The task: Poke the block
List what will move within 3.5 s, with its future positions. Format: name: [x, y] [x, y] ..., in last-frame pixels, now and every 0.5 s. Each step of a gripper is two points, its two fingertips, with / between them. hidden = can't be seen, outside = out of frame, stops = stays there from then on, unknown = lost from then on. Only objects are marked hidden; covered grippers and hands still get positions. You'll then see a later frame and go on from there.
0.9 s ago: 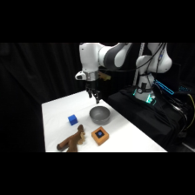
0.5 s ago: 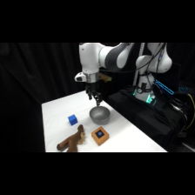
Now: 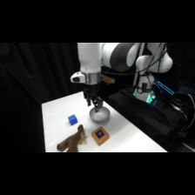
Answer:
black robot gripper: [89, 106]/[96, 112] [91, 116]/[92, 118] [95, 126]/[96, 127] [99, 133]/[100, 134] [100, 133]/[101, 134] [99, 122]/[100, 123] [97, 117]/[97, 118] [93, 112]/[101, 119]

